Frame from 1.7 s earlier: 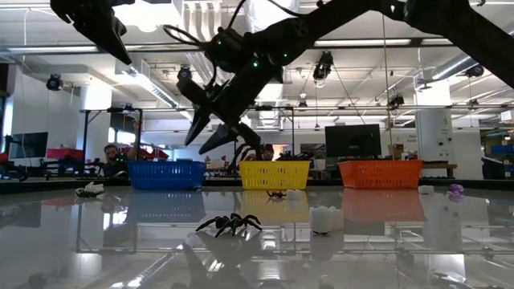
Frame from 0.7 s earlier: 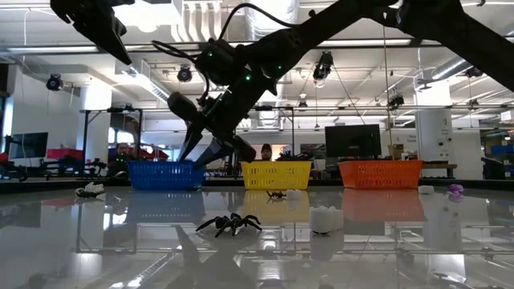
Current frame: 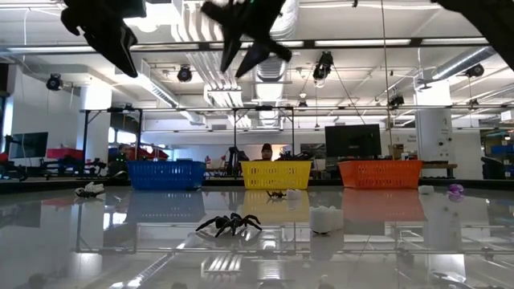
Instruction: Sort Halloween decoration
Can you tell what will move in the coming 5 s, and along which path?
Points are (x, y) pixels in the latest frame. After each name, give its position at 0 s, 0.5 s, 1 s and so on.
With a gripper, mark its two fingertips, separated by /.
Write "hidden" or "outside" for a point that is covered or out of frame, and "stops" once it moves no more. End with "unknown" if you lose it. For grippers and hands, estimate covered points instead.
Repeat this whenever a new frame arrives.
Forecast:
robot's left gripper: (135, 76)/(133, 76) (167, 98)/(164, 98) (186, 142)/(184, 143) (186, 170)/(185, 171) (187, 187)/(186, 188) (186, 189)/(186, 190) (184, 184)/(184, 184) (189, 154)/(189, 154) (191, 168)/(190, 166) (185, 189)/(185, 189) (184, 199)/(184, 199)
robot's right gripper: (223, 76)/(235, 81) (254, 46)/(266, 50) (270, 48)/(281, 51) (275, 38)/(285, 41) stops

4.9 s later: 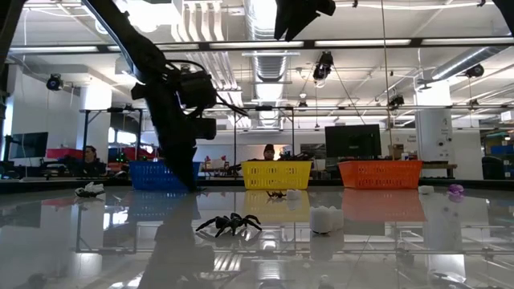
small black toy spider: (194, 190) (194, 169) (194, 147) (177, 144) hidden hidden hidden hidden hidden hidden hidden
robot's left gripper: (184, 199)/(185, 199) (183, 186)/(183, 186) (187, 146)/(187, 146) (167, 149)/(167, 149) (164, 142)/(166, 142) (160, 99)/(161, 98) (138, 66)/(138, 62) (108, 79)/(105, 73) (114, 95)/(112, 89) (112, 103)/(110, 96) (108, 115)/(104, 111)
robot's right gripper: (278, 40)/(286, 42) (278, 40)/(286, 42) (278, 40)/(287, 42) (279, 40)/(287, 42) (282, 42)/(290, 44) (286, 40)/(293, 44) (278, 50)/(289, 55) (253, 52)/(267, 60) (243, 46)/(259, 56) stops

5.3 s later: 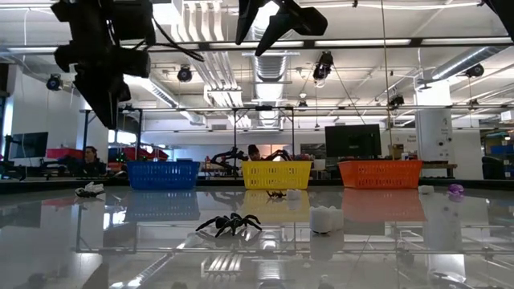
white plastic fangs: (90, 190) (90, 190) (89, 190) (86, 191) (82, 192) (80, 193) (80, 193) (127, 155) (195, 113) (220, 127) (237, 134)
robot's left gripper: (111, 128)/(107, 125) (121, 139)/(119, 136) (110, 156)/(108, 154) (82, 185)/(82, 184) (89, 178)/(90, 175) (75, 192)/(75, 189) (71, 199)/(71, 199) (122, 154)/(122, 153) (206, 105)/(206, 105) (218, 128)/(218, 128) (240, 131)/(240, 131)
robot's right gripper: (241, 44)/(256, 54) (241, 50)/(257, 60) (243, 51)/(257, 60) (243, 52)/(257, 60) (244, 52)/(256, 60) (247, 54)/(257, 62) (254, 58)/(264, 65) (261, 38)/(271, 46) (263, 30)/(274, 38) (262, 32)/(273, 40) (263, 42)/(274, 49)

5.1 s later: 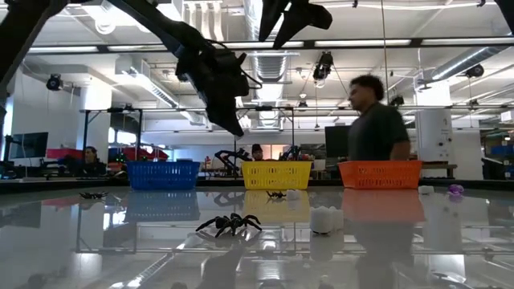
robot's left gripper: (239, 133)/(239, 133) (246, 142)/(246, 142) (253, 141)/(253, 138) (236, 129)/(235, 122) (206, 66)/(203, 59) (174, 38)/(171, 28) (158, 16)/(155, 5) (141, 5)/outside (138, 1)/outside (131, 2)/outside (129, 0)/outside
robot's right gripper: (263, 42)/(274, 49) (263, 44)/(274, 50) (262, 43)/(274, 50) (262, 43)/(274, 50) (267, 56)/(279, 62) (287, 81)/(299, 85) (326, 94)/(339, 96) (347, 74)/(368, 78) (360, 49)/(387, 57) (388, 70)/(425, 78) outside

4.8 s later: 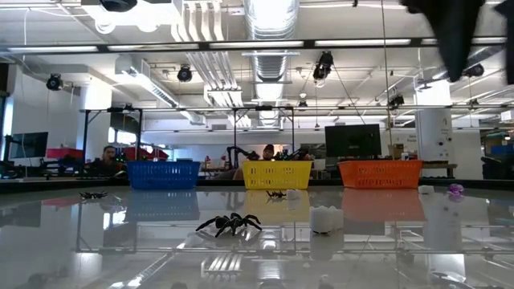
white plastic fangs: hidden hidden hidden hidden hidden (430, 155) (341, 153) (301, 147) (292, 144) hidden hidden
robot's left gripper: (129, 1)/outside (129, 0)/outside (129, 1)/outside (126, 12)/(119, 1) (127, 9)/outside (140, 13)/(133, 4) (146, 32)/(141, 25) (149, 40)/(146, 32) (139, 45)/(136, 36) (138, 45)/(135, 37) (114, 57)/(111, 47)
robot's right gripper: (453, 70)/(505, 72) outside outside outside outside (424, 151)/(425, 151) (330, 154)/(331, 154) (294, 144)/(295, 144) (292, 145)/(293, 145) (285, 143)/(292, 145) (272, 123)/(280, 126)

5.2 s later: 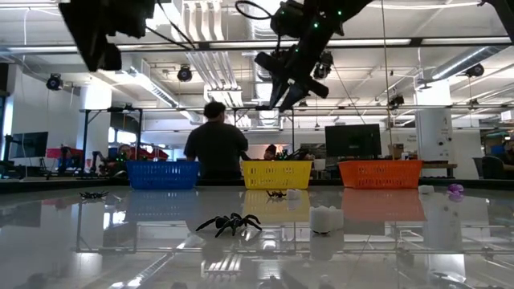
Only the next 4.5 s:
white plastic fangs: hidden hidden hidden hidden hidden hidden hidden (21, 146) (163, 133) (198, 127)
robot's left gripper: (90, 68)/(86, 56) (31, 79)/(17, 65) (6, 100)/outside outside outside outside outside (6, 152)/(6, 152) (153, 137)/(153, 137) (194, 134)/(194, 134)
robot's right gripper: (271, 110)/(279, 114) (272, 84)/(280, 88) (272, 48)/(281, 54) (274, 37)/(284, 45) (271, 29)/(282, 38) (269, 19)/(280, 30) (269, 19)/(280, 29) (272, 17)/(282, 27) (288, 26)/(299, 33) (294, 36)/(303, 41)

